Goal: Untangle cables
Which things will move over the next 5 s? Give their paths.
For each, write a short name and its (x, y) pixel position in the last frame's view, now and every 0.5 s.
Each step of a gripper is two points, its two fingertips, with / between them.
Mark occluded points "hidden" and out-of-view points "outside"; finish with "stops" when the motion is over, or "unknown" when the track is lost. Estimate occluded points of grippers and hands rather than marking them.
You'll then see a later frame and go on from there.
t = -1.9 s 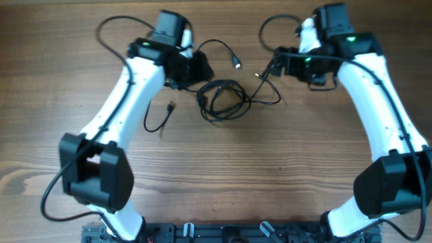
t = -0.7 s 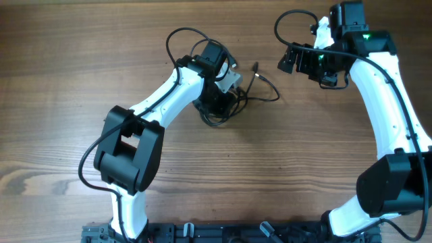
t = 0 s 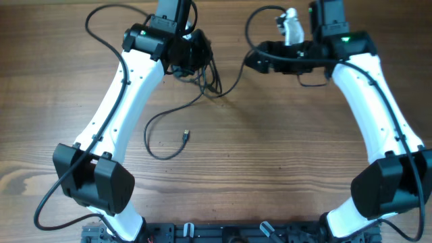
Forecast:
long black cable: (211, 73) (211, 83) (219, 74) (224, 71) (224, 71) (225, 70) (229, 70) (242, 80) (236, 86) (229, 89) (233, 83)
black cable with dark plugs: (197, 68) (196, 84) (198, 82) (201, 81) (203, 81) (203, 80) (202, 79) (205, 75) (200, 74) (194, 75) (192, 75)
black cable with silver plug: (181, 111) (184, 126) (187, 125) (188, 125) (188, 125) (194, 125) (204, 118) (214, 81) (213, 77) (206, 80) (206, 82)
robot's left gripper: (210, 58)/(210, 58) (211, 66)/(211, 66) (220, 31)/(220, 31) (194, 74)/(194, 74) (191, 78)/(198, 74) (194, 85)/(197, 84) (199, 60)/(199, 60) (212, 52)/(212, 52) (208, 51)/(208, 51) (169, 63)/(169, 63) (203, 52)/(203, 51)
robot's right gripper: (247, 62)/(270, 64) (217, 65)/(243, 65) (228, 60)/(251, 57) (257, 57)/(284, 62) (257, 58)/(285, 62) (257, 60)/(286, 64) (235, 66)/(261, 66) (230, 62)/(249, 67) (239, 71)/(239, 71) (269, 55)/(274, 55) (224, 63)/(240, 62)

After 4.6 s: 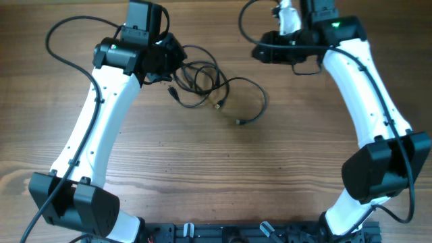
long black cable: (227, 90) (235, 81) (242, 72) (285, 57) (305, 57) (287, 68) (278, 68) (272, 60) (266, 53) (297, 59) (386, 86)
black cable with dark plugs: (192, 76) (192, 74) (192, 73) (189, 75) (186, 92) (194, 82) (199, 82) (189, 73) (178, 63) (182, 69) (208, 98)
black cable with silver plug: (205, 81) (207, 83) (209, 84) (226, 81) (243, 88) (240, 95) (219, 93) (205, 91) (191, 88) (205, 92) (261, 105)
robot's left gripper: (178, 59)/(178, 59) (205, 52)/(205, 52) (172, 63)/(172, 63) (116, 76)/(116, 76) (116, 82)/(116, 82) (150, 70)/(155, 66) (210, 63)/(228, 56) (274, 83)/(293, 79) (283, 83)/(283, 83) (145, 51)/(145, 51) (140, 68)/(140, 68)
robot's right gripper: (252, 53)/(265, 54) (221, 66)/(235, 66) (249, 67)/(249, 67) (347, 28)/(348, 28) outside (300, 2)/(300, 2) (295, 1)/(295, 1) (296, 3)/(296, 3) (304, 12)/(304, 12) outside outside

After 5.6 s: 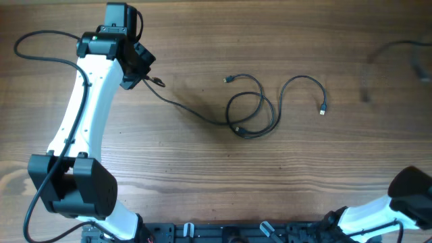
long black cable: (400, 57) (396, 64) (393, 70) stops
black cable with dark plugs: (216, 104) (216, 104) (216, 104) (187, 91) (113, 57) (182, 68) hidden (231, 30) (258, 44) (413, 51) (402, 87)
robot's left gripper: (141, 72)/(141, 72) (141, 72)/(141, 72) (141, 71)/(141, 71) (153, 61)/(154, 60) (72, 37)/(72, 37) (219, 54)/(219, 54) outside outside (184, 20)/outside (130, 63)/(145, 27) (126, 63)/(143, 28)
robot's right gripper: outside (429, 34)/(431, 40) outside/(431, 22) (355, 14)/(380, 28) (286, 41)/(313, 44) (282, 52)/(305, 55) outside/(273, 2) (245, 8)/outside (272, 15)/(272, 15) outside outside

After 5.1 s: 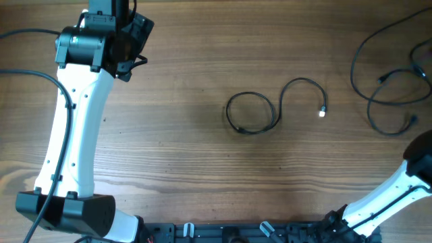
long black cable: (391, 72) (386, 62) (386, 58) stops
black cable with dark plugs: (400, 95) (385, 98) (391, 93) stops
black cable with silver plug: (273, 106) (273, 106) (273, 106) (273, 107) (332, 70) (392, 85) (406, 112) stops
robot's left gripper: (126, 63)/(143, 28) (128, 56)/(147, 22) (120, 61)/(140, 29) (120, 63)/(140, 31) (120, 63)/(140, 31) (121, 63)/(140, 31) (121, 63)/(140, 31) (121, 63)/(140, 31) (121, 63)/(141, 31) (121, 63)/(141, 32) (118, 71)/(139, 40)
robot's right gripper: outside (329, 37)/(357, 52) (263, 91)/(288, 92) (267, 115)/(285, 115) (299, 64)/(300, 64) outside (393, 54)/(417, 80) (275, 64)/(311, 54) (314, 94)/(358, 85) (301, 127)/(337, 122) (301, 127)/(337, 122)

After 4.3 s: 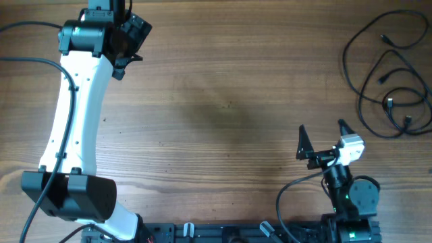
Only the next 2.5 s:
robot's left gripper: (121, 63)/(141, 32) (121, 63)/(141, 32) (112, 37)/(148, 19) (114, 105)/(151, 106) (127, 126)/(163, 134) (127, 126)/(163, 134)

